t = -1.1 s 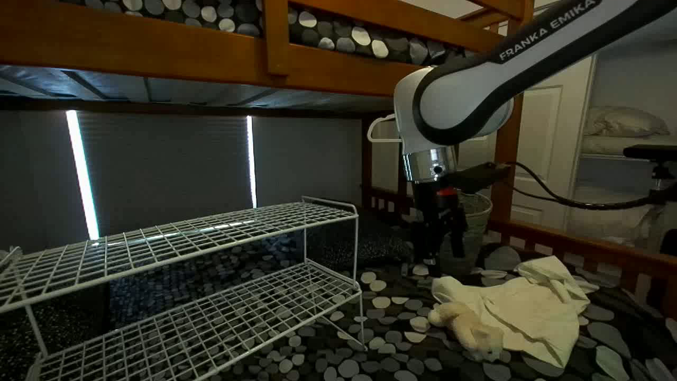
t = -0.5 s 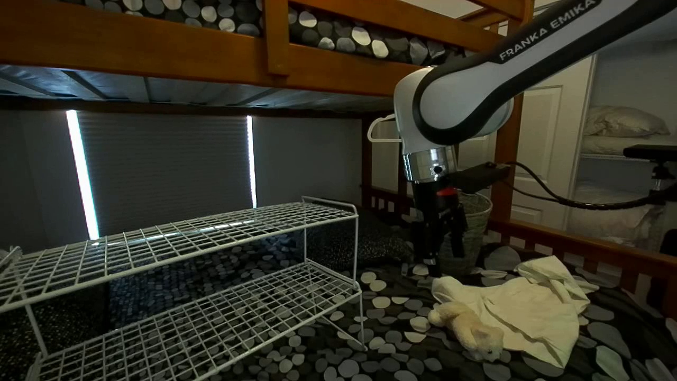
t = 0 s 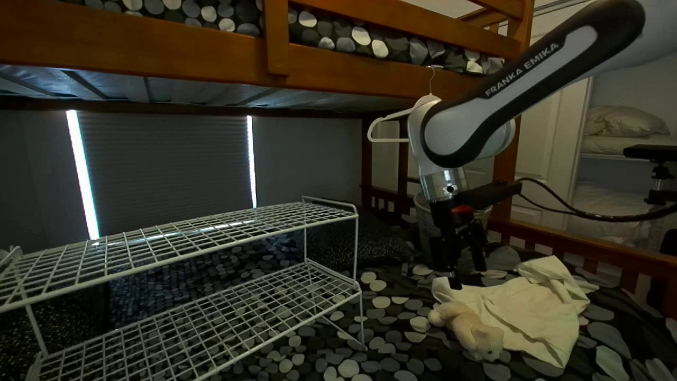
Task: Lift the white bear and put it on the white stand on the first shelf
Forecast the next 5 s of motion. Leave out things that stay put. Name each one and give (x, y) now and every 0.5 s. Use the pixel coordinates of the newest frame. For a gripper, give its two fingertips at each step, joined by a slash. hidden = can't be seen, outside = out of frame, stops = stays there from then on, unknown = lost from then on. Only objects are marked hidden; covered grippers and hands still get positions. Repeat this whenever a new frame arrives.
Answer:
white teddy bear: (468, 329) (468, 329) (468, 330) (469, 331) (469, 331) (457, 317) (430, 265) (398, 192) (376, 155) (364, 148) (344, 134)
gripper: (481, 271)/(458, 287) (492, 297)/(465, 309) (481, 314)/(452, 323) (480, 316)/(451, 324) (476, 327)/(457, 332) (460, 320)/(456, 321) (433, 260)/(429, 261) (399, 177)/(396, 176) (387, 155)/(383, 154) (377, 149)/(374, 147) (353, 129)/(350, 129)

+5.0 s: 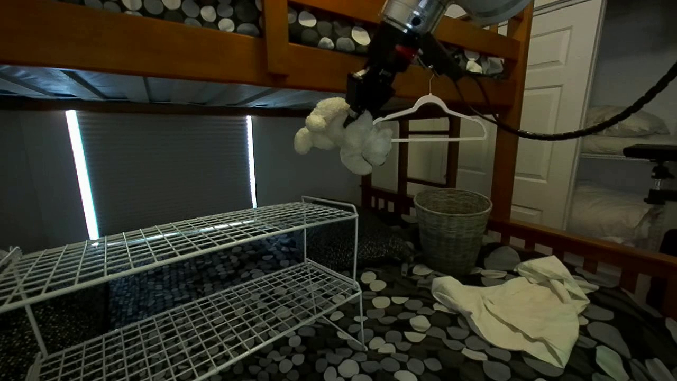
white teddy bear: (344, 134) (337, 146) (328, 159) (319, 172) (307, 188) (303, 195) (302, 201) stops
gripper: (353, 129)/(350, 129) (344, 139)/(342, 141) (327, 148)/(326, 151) (322, 161)/(321, 166) (312, 174)/(312, 178) (309, 177)/(308, 186) (304, 169)/(301, 202) (307, 171)/(304, 208) (292, 190)/(286, 224) (257, 172)/(248, 205) (283, 135)/(282, 155)

